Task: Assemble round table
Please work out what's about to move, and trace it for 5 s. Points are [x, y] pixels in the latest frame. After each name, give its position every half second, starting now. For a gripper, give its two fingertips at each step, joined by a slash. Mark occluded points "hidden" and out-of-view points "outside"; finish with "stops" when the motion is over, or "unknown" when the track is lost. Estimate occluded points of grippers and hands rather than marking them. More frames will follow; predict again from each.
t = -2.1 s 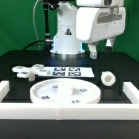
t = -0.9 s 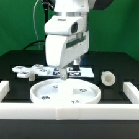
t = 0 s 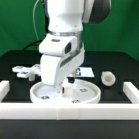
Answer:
white round tabletop: [65, 92] [66, 92] [66, 92] [80, 93] [91, 95] [94, 94] stops
gripper: [61, 93]/[70, 84] [63, 91]/[68, 86] [63, 91]/[68, 86] [76, 93]/[80, 87] [89, 94]/[92, 88] [91, 95]/[94, 88] [89, 90]/[95, 81] [96, 73]/[108, 67] [96, 72]/[110, 68] [102, 71]/[122, 69] [102, 70]/[121, 68]

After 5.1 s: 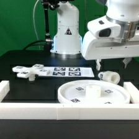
white cylindrical table leg: [109, 77] [109, 77] [109, 77] [110, 77] [111, 78] [112, 78] [110, 66] [108, 63] [108, 60] [104, 58] [97, 60]
gripper: [102, 70]/[121, 68] [100, 69]/[119, 68] [100, 72]/[119, 71] [103, 79]/[122, 78] [105, 80]/[120, 78] [107, 79]/[118, 77] [103, 61]/[114, 58] [104, 66]/[116, 62] [102, 60]/[115, 57] [96, 61]/[110, 58] [89, 60]/[104, 58]

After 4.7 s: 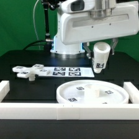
white cylindrical table leg: [101, 57] [94, 62] [94, 66] [94, 69] [95, 70] [94, 70] [95, 71] [94, 73] [94, 74] stops
gripper: [93, 57]/[108, 55] [87, 60]/[102, 59] [87, 63]/[101, 63] [87, 65]/[102, 64] [88, 66]/[103, 66] [87, 66]/[101, 66] [88, 67]/[102, 67] [87, 70]/[102, 69] [86, 70]/[101, 70] [81, 68]/[104, 67] [80, 65]/[104, 64]

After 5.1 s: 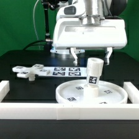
white cylindrical table leg: [94, 74] [94, 74] [94, 74] [94, 74] [95, 74] [95, 74] [94, 74] [94, 74] [97, 75] stops
gripper: [80, 65]/[103, 65] [80, 68]/[103, 65] [81, 67]/[103, 64] [84, 68]/[105, 65] [88, 68]/[101, 66] [87, 67]/[103, 67] [89, 67]/[103, 68] [92, 66]/[101, 69] [88, 67]/[106, 69] [86, 68]/[109, 68] [90, 69]/[114, 67]

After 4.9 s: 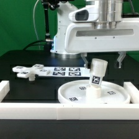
gripper: [91, 69]/[115, 67] [92, 70]/[112, 67] [97, 71]/[108, 66] [100, 73]/[100, 67] [102, 74]/[96, 67] [103, 74]/[94, 68] [100, 73]/[94, 69] [94, 73]/[96, 69] [94, 73]/[100, 70] [89, 72]/[102, 71] [87, 72]/[103, 72]

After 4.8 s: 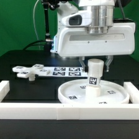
gripper: [88, 72]/[103, 72] [87, 72]/[102, 72] [90, 71]/[101, 73] [92, 71]/[100, 73] [91, 70]/[107, 73] [87, 71]/[110, 71] [85, 72]/[109, 70] [87, 73]/[108, 69] [90, 73]/[104, 69] [96, 76]/[101, 71] [102, 75]/[98, 70]

